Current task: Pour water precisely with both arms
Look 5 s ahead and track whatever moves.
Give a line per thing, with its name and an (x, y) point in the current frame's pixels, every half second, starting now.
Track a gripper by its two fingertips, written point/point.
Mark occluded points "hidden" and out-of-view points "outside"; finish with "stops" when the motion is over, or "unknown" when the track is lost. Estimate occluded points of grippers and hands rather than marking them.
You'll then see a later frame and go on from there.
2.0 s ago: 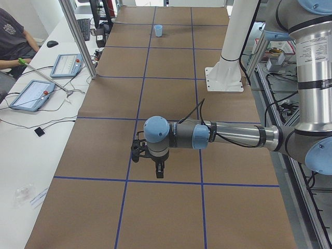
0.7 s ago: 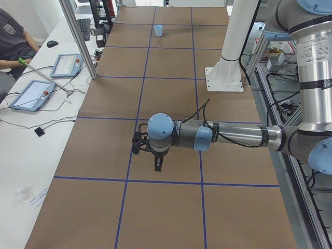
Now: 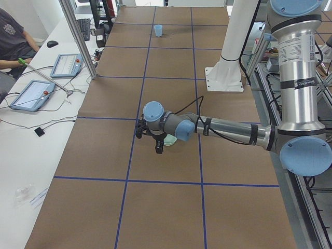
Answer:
pale green bowl: (168, 139) (168, 139) (168, 139) (168, 139) hidden hidden hidden hidden hidden (160, 73) (160, 73)
robot's left gripper: (161, 150)/(164, 135) (164, 148)/(167, 134) (164, 149)/(167, 136) (165, 148)/(167, 140) (164, 139)/(164, 139) (157, 115)/(157, 115) (163, 86)/(163, 86) (164, 73)/(164, 73) (162, 76)/(162, 76) stops

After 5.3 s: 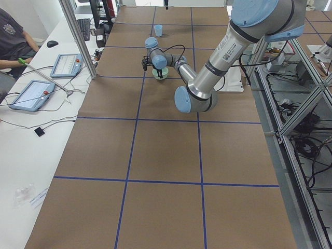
robot's left gripper: (162, 78)/(162, 78) (162, 79)/(162, 75) (158, 75)/(157, 68) (156, 94)/(157, 83) (153, 112)/(157, 101) stops
robot's right gripper: (168, 9)/(167, 5) (168, 9)/(167, 5) (167, 8)/(167, 5) (166, 8)/(165, 5) (167, 12)/(163, 9) (169, 20)/(164, 16) (168, 23)/(163, 20) (165, 28)/(159, 24) (163, 30)/(159, 26) (162, 31)/(157, 28) (161, 32)/(156, 28)

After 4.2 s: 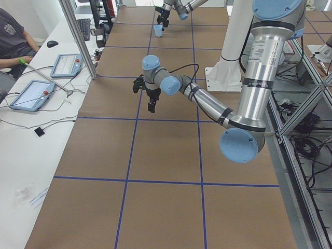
light blue cup: (158, 31) (158, 31) (158, 31) (157, 30) (156, 30) (156, 31) (157, 39) (159, 48) (160, 54) (160, 58) (160, 61)
robot's right gripper: (163, 30)/(158, 27) (161, 32)/(157, 28) (161, 32)/(156, 28) (161, 32)/(156, 28) (160, 32)/(156, 29) (157, 31)/(153, 28) (153, 34)/(150, 30) (158, 49)/(153, 44) (165, 60)/(160, 54) (165, 64)/(159, 58) (163, 64)/(158, 58)

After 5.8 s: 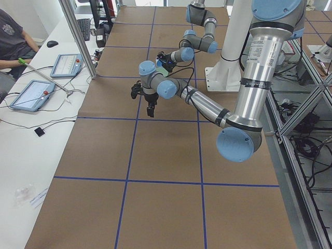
light blue cup: (161, 63) (161, 62) (161, 60) (160, 58) (159, 56) (159, 56) (158, 48) (157, 39) (156, 30) (158, 23) (159, 23)
robot's right gripper: (164, 64)/(158, 58) (164, 62)/(158, 57) (164, 61)/(158, 56) (163, 60)/(157, 55) (163, 58)/(157, 53) (162, 57)/(157, 52) (162, 59)/(158, 52) (161, 45)/(159, 36) (157, 33)/(156, 27) (160, 25)/(160, 20) (158, 26)/(159, 22)

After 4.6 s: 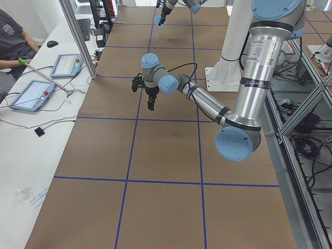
light blue cup: (159, 22) (159, 24) (159, 26) (160, 27) (161, 29) stops
robot's left gripper: (152, 110)/(155, 99) (152, 110)/(155, 99) (152, 110)/(155, 99) (153, 111)/(155, 99) (153, 111)/(155, 99) (152, 110)/(155, 99) (152, 109)/(155, 98) (152, 108)/(154, 96) (156, 99)/(157, 88) (161, 84)/(160, 75) (163, 82)/(162, 73)
robot's right gripper: (160, 25)/(160, 20) (158, 27)/(159, 22) (159, 28)/(160, 24) (160, 29)/(161, 25) (162, 32)/(162, 27) (162, 32)/(163, 27) (162, 32)/(163, 27) (163, 30)/(164, 25) (162, 26)/(163, 21) (161, 15)/(161, 10) (160, 3)/outside

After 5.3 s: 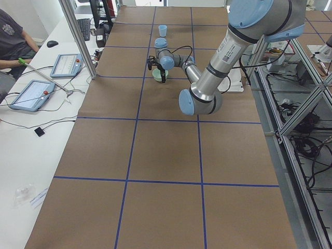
pale green bowl: (160, 75) (160, 75) (156, 69) (157, 90) hidden hidden hidden hidden hidden (154, 144) (154, 144)
robot's left gripper: (164, 83)/(163, 75) (163, 81)/(163, 78) (157, 76)/(157, 75) (158, 96)/(158, 96) (157, 129)/(157, 129) (154, 145)/(154, 145) (153, 150)/(153, 149) (150, 153)/(152, 144) (142, 152)/(145, 136) (134, 160)/(139, 144) (129, 165)/(133, 149)

